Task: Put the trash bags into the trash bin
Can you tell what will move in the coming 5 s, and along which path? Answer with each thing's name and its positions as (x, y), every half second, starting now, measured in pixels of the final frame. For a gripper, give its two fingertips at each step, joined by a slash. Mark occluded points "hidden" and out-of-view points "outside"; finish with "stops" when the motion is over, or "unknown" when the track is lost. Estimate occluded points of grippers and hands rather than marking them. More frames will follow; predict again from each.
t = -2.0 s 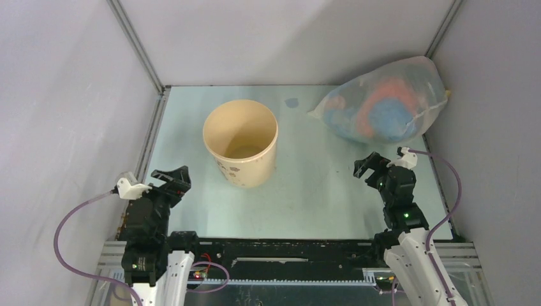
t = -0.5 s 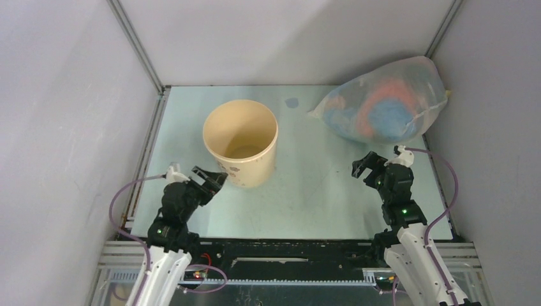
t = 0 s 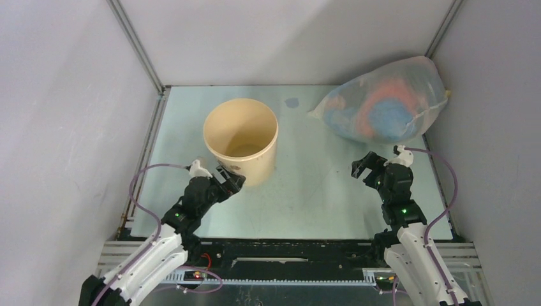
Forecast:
cream trash bin: (242, 141) (243, 122) (236, 97) (234, 92) stops
large translucent storage bag: (385, 101) (385, 101) (385, 101) (385, 101) (385, 101) (385, 101) (385, 101) (379, 128) (355, 145) (350, 146) (349, 143)
black trash bag: hidden hidden hidden hidden hidden hidden hidden (394, 139) hidden (367, 148) (357, 160)
robot's left gripper: (228, 186)/(243, 178) (231, 159)/(249, 154) (219, 130)/(236, 120) (232, 143)/(249, 136) (243, 154)/(260, 152) (242, 169)/(259, 170) (241, 165)/(258, 167) (239, 166)/(257, 167) (243, 166)/(259, 169) (269, 176)/(283, 182) (291, 149)/(305, 150)
robot's right gripper: (354, 162)/(375, 171) (353, 162)/(374, 171) (351, 163)/(372, 170) (363, 158)/(384, 167) (392, 132)/(414, 148) (391, 130)/(408, 143) (388, 132)/(388, 132) (295, 132)/(295, 131) (277, 138)/(300, 130) (387, 141)/(413, 153) (398, 154)/(417, 170)

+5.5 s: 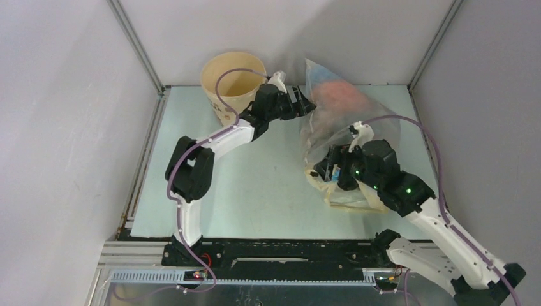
large translucent storage bag: (347, 139) (347, 139) (340, 135) (328, 132) (325, 129) (325, 128) (325, 127) (327, 126) (328, 124) (328, 122) (335, 117)
red trash bag: hidden hidden hidden (294, 134) (291, 140) (290, 141) (289, 141) (287, 140) (281, 141) (274, 143) (270, 156)
blue trash bag: (336, 174) (336, 174) (314, 159) (288, 144) (285, 156) (284, 158) (285, 158) (286, 158) (281, 160) (275, 165) (296, 153)
black trash bag: (347, 173) (345, 174) (328, 166) (308, 154) (311, 158) (309, 158) (309, 158) (314, 155) (321, 149) (321, 144) (333, 138)
robot's left gripper: (299, 110)/(315, 107) (270, 131)/(289, 133) (244, 163)/(264, 165) (252, 164)/(268, 167) (271, 172)/(283, 177) (261, 166)/(277, 171) (270, 153)/(289, 161) (281, 151)/(281, 151) (270, 149)/(270, 149) (265, 152)/(265, 152) (239, 161)/(239, 161)
robot's right gripper: (316, 165)/(337, 162) (315, 167)/(337, 162) (288, 142)/(310, 139) (276, 118)/(299, 112) (301, 160)/(324, 150) (302, 168)/(326, 156) (306, 168)/(334, 156) (300, 181)/(326, 167) (276, 183)/(290, 174) (283, 167)/(292, 165) (324, 147)/(326, 147)

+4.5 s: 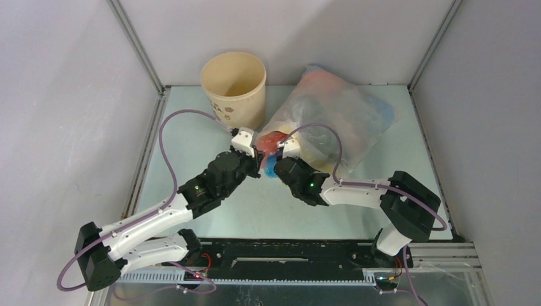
large translucent storage bag: (328, 122) (336, 116) (345, 110) (352, 106) stops
red trash bag: (274, 143) (270, 157) (267, 172) (266, 184) (267, 184) (268, 184) (270, 183) (271, 182) (269, 179) (278, 175) (289, 182)
blue trash bag: (275, 166) (298, 152) (323, 137) (342, 127) (342, 133) stops
black trash bag: (321, 144) (334, 137) (348, 129) (359, 123) (364, 124) (368, 124) stops
robot's left gripper: (264, 152)/(264, 152) (236, 163)/(236, 163) (222, 170)/(222, 170) (233, 172)/(233, 172) (239, 173)/(239, 173) (245, 175)/(245, 175) (238, 184)/(238, 184) (235, 186)/(235, 186) (226, 183)/(226, 183) (223, 176)/(223, 176) (226, 171)/(243, 168)
robot's right gripper: (286, 166)/(294, 164) (327, 146)/(329, 147) (341, 126)/(343, 127) (348, 122)/(358, 125) (348, 130)/(366, 135) (292, 171)/(310, 164) (297, 173)/(311, 170) (300, 168)/(315, 168) (309, 159)/(309, 159) (322, 155)/(322, 155) (303, 167)/(303, 167)

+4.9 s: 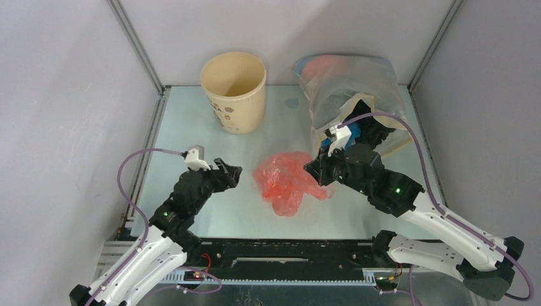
red trash bag: (289, 182) (291, 183) (292, 183) (293, 178) (296, 172) (292, 170) (287, 173) (287, 191) (287, 200) stops
robot's left gripper: (223, 171)/(240, 168) (251, 193)/(266, 194) (266, 198)/(268, 198) (252, 189)/(252, 189) (241, 175)/(241, 175) (247, 167)/(247, 167) (270, 140)/(270, 140) (245, 147)/(264, 146) (228, 176)/(244, 176) (233, 184)/(250, 182) (209, 153)/(226, 141)
robot's right gripper: (305, 166)/(305, 166) (303, 168)/(303, 168) (306, 167)/(306, 167) (334, 158)/(334, 158) (347, 156)/(347, 156) (320, 161)/(320, 161) (263, 174)/(263, 174) (266, 174)/(273, 168) (277, 200)/(295, 185) (295, 192)/(320, 185) (296, 173)/(321, 178)

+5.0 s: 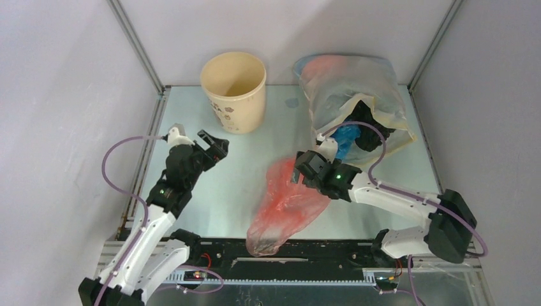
cream trash bin: (234, 92) (234, 92) (234, 92) (235, 93) (241, 101) (253, 118) (266, 133) (270, 141) stops
red trash bag: (287, 204) (289, 204) (292, 201) (299, 198) (301, 193) (300, 179) (291, 174) (280, 164) (278, 161) stops
robot's left gripper: (209, 153)/(226, 141) (188, 124)/(202, 104) (196, 103)/(207, 85) (204, 102)/(212, 92) (208, 100)/(208, 100) (214, 110)/(214, 110) (230, 122)/(230, 122) (235, 128)/(235, 128) (226, 129)/(238, 127) (218, 129)/(236, 126) (235, 134)/(251, 134)
robot's right gripper: (296, 173)/(321, 178) (301, 182)/(301, 182) (302, 177)/(302, 177) (311, 176)/(311, 176) (312, 177)/(312, 177) (305, 161)/(305, 161) (295, 145)/(295, 145) (288, 122)/(288, 122) (275, 124)/(275, 124) (265, 122)/(272, 121) (261, 133)/(281, 119)

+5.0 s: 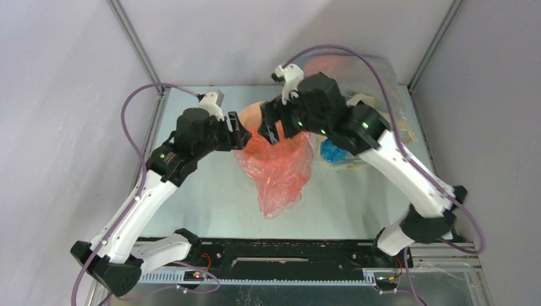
red trash bag: (275, 163) (274, 161) (274, 161) (274, 161) (274, 161) (272, 160) (271, 158) (273, 148) (273, 145) (271, 145) (271, 139)
robot's left gripper: (234, 134)/(251, 134) (243, 132)/(259, 133) (246, 128)/(262, 128) (251, 129)/(267, 129) (252, 129)/(268, 130) (249, 122)/(267, 122) (220, 119)/(238, 123) (242, 137)/(258, 142) (248, 146)/(264, 151) (266, 151)/(274, 152) (244, 123)/(244, 123)
robot's right gripper: (259, 130)/(280, 116) (285, 202)/(296, 177) (275, 207)/(286, 176) (284, 205)/(296, 176) (280, 212)/(288, 189) (274, 185)/(274, 185) (269, 123)/(269, 123) (267, 104)/(267, 104) (267, 102)/(267, 102) (265, 103)/(265, 103) (272, 98)/(286, 93)

